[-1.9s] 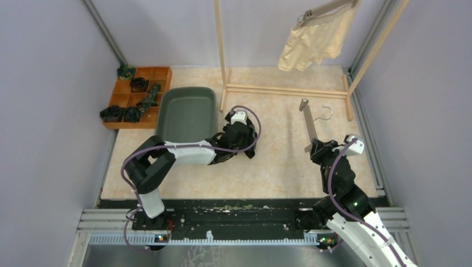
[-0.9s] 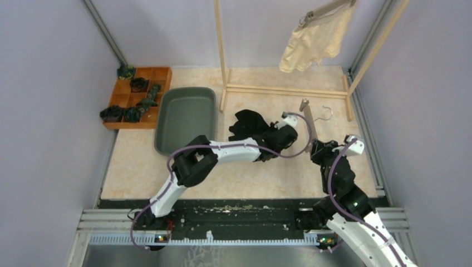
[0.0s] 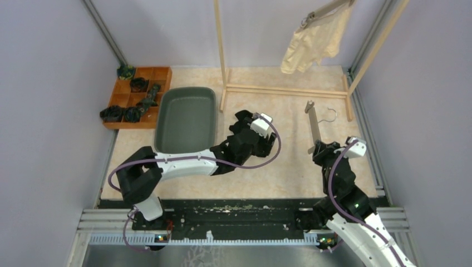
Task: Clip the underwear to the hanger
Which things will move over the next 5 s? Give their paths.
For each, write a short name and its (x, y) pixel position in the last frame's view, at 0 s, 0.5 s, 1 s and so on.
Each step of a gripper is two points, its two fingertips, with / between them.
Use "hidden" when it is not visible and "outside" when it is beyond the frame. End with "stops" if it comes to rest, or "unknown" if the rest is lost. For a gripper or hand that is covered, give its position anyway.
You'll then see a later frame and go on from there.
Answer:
black underwear: (251, 133) (250, 134) (250, 134) (250, 134) (249, 134) (250, 129) (251, 140) (243, 147) (239, 145) (239, 131) (241, 121)
wooden clip hanger: (316, 126) (316, 126) (316, 126) (316, 126) (313, 125) (307, 124) (303, 125) (303, 125) (303, 125) (308, 124) (313, 124)
robot's left gripper: (258, 129)/(274, 138) (244, 133)/(259, 139) (244, 135)/(258, 140) (247, 134)/(260, 139) (253, 138)/(253, 138) (253, 122)/(253, 122) (252, 143)/(252, 143) (243, 149)/(243, 149) (233, 142)/(233, 142) (231, 125)/(231, 125) (241, 104)/(241, 104)
robot's right gripper: (320, 141)/(321, 142) (320, 141)/(321, 142) (320, 141)/(321, 142) (319, 141)/(321, 142) (319, 141)/(321, 142) (309, 139)/(311, 140) (308, 139)/(310, 140) (308, 139)/(310, 139) (308, 139)/(310, 139) (313, 139)/(314, 140) (319, 139)/(320, 140)

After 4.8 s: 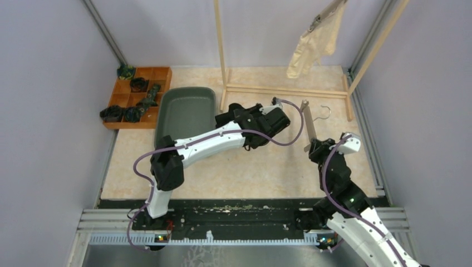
black underwear: (240, 122) (243, 119) (246, 115) (246, 127) (244, 99) (248, 99) (254, 124) (256, 130) stops
wooden clip hanger: (310, 124) (316, 124) (321, 123) (321, 123) (321, 123) (320, 123) (320, 123) stops
robot's left gripper: (236, 112)/(236, 112) (240, 108)/(240, 108) (250, 102)/(250, 102) (254, 125)/(254, 125) (250, 88)/(250, 88) (245, 116)/(252, 125) (242, 120)/(254, 128) (250, 125)/(266, 133) (258, 115)/(273, 120) (262, 118)/(269, 121) (268, 118)/(268, 118)
robot's right gripper: (315, 139)/(317, 140) (323, 140)/(325, 141) (325, 140)/(327, 141) (324, 140)/(326, 141) (324, 140)/(326, 141) (324, 140)/(326, 141) (323, 139)/(325, 140) stops

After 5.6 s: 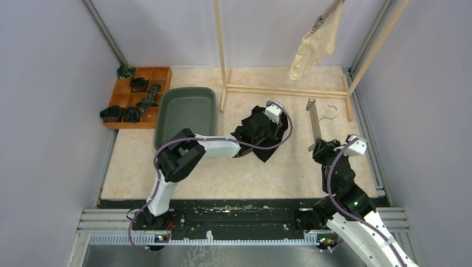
black underwear: (265, 131) (266, 131) (266, 131) (266, 131) (266, 131) (267, 131) (268, 131) (266, 131) (261, 131) (258, 128) (256, 124)
wooden clip hanger: (316, 123) (316, 123) (315, 123) (315, 123) (314, 123) (314, 124) (314, 124) (311, 124) (303, 126) (301, 121) (300, 113)
robot's left gripper: (281, 123)/(281, 123) (263, 127)/(277, 135) (254, 126)/(266, 134) (254, 129)/(265, 138) (258, 125)/(269, 134) (258, 126)/(269, 134) (261, 132)/(270, 138) (265, 135)/(265, 135) (261, 126)/(261, 126) (257, 118)/(257, 118) (257, 114)/(257, 114)
robot's right gripper: (320, 139)/(322, 140) (320, 139)/(322, 140) (319, 139)/(321, 140) (319, 139)/(321, 140) (318, 139)/(320, 140) (318, 139)/(320, 140) (318, 139)/(320, 140) (317, 139)/(318, 140) (307, 139)/(309, 140) (306, 140)/(307, 141) (310, 133)/(310, 133)

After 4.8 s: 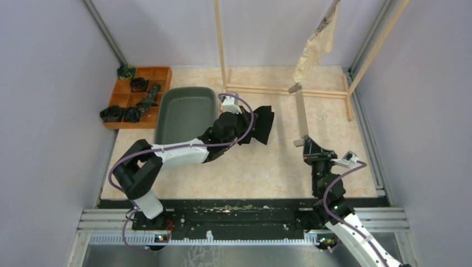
black underwear: (256, 125) (257, 122) (258, 118) (255, 112) (251, 106) (252, 106) (253, 107) (253, 106) (252, 104) (251, 104) (248, 106)
wooden clip hanger: (302, 115) (298, 110) (294, 106) (284, 101) (274, 96) (272, 91) (274, 85) (271, 81) (266, 80) (266, 82) (273, 85)
robot's left gripper: (257, 115)/(257, 115) (258, 113)/(258, 113) (257, 108)/(257, 108) (252, 99)/(252, 99) (246, 94)/(246, 94) (249, 93)/(249, 93) (251, 95)/(251, 95) (249, 93)/(249, 93) (250, 94)/(250, 94) (252, 91)/(252, 91) (249, 88)/(249, 88)
robot's right gripper: (308, 136)/(308, 137) (308, 128)/(308, 128) (300, 127)/(301, 128) (293, 127)/(294, 128) (287, 113)/(288, 113) (283, 110)/(284, 111) (285, 107)/(285, 107) (283, 101)/(284, 102) stops

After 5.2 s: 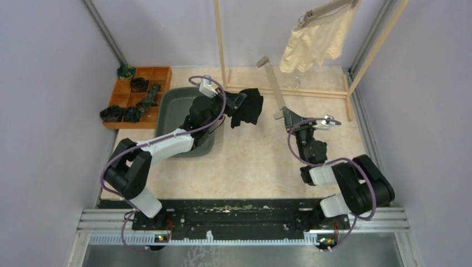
black underwear: (247, 107) (246, 119) (244, 132) (244, 132) (244, 132) (245, 131) (246, 131) (248, 129) (251, 127) (250, 116) (251, 107)
wooden clip hanger: (276, 87) (279, 93) (282, 99) (282, 104) (283, 109) (284, 110) (284, 111) (281, 113) (277, 115) (276, 107) (272, 98)
robot's left gripper: (244, 94)/(244, 94) (242, 95)/(242, 95) (238, 116)/(246, 113) (240, 118)/(251, 117) (240, 127)/(254, 130) (239, 130)/(254, 135) (243, 132)/(249, 134) (245, 133)/(245, 133) (249, 119)/(249, 119) (246, 108)/(246, 108) (247, 98)/(247, 98)
robot's right gripper: (286, 107)/(287, 108) (294, 113)/(295, 114) (292, 118)/(294, 118) (291, 121)/(292, 121) (294, 127)/(295, 128) (294, 129)/(295, 129) (294, 129)/(295, 130) (293, 130)/(294, 130) (287, 130)/(288, 131) (286, 123)/(287, 124) (282, 111)/(282, 112)

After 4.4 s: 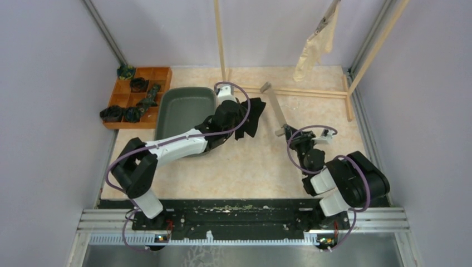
black underwear: (250, 117) (251, 108) (252, 101) (253, 102) stops
wooden clip hanger: (277, 108) (273, 99) (269, 91) (268, 89) (268, 88) (267, 85) stops
robot's left gripper: (246, 110)/(246, 110) (247, 100)/(247, 100) (248, 93)/(248, 93) (249, 92)/(249, 92) (249, 96)/(249, 96) (251, 96)/(251, 96) (253, 96)/(253, 96) stops
robot's right gripper: (286, 125)/(287, 125) (282, 112)/(283, 113) (280, 108)/(280, 109) stops

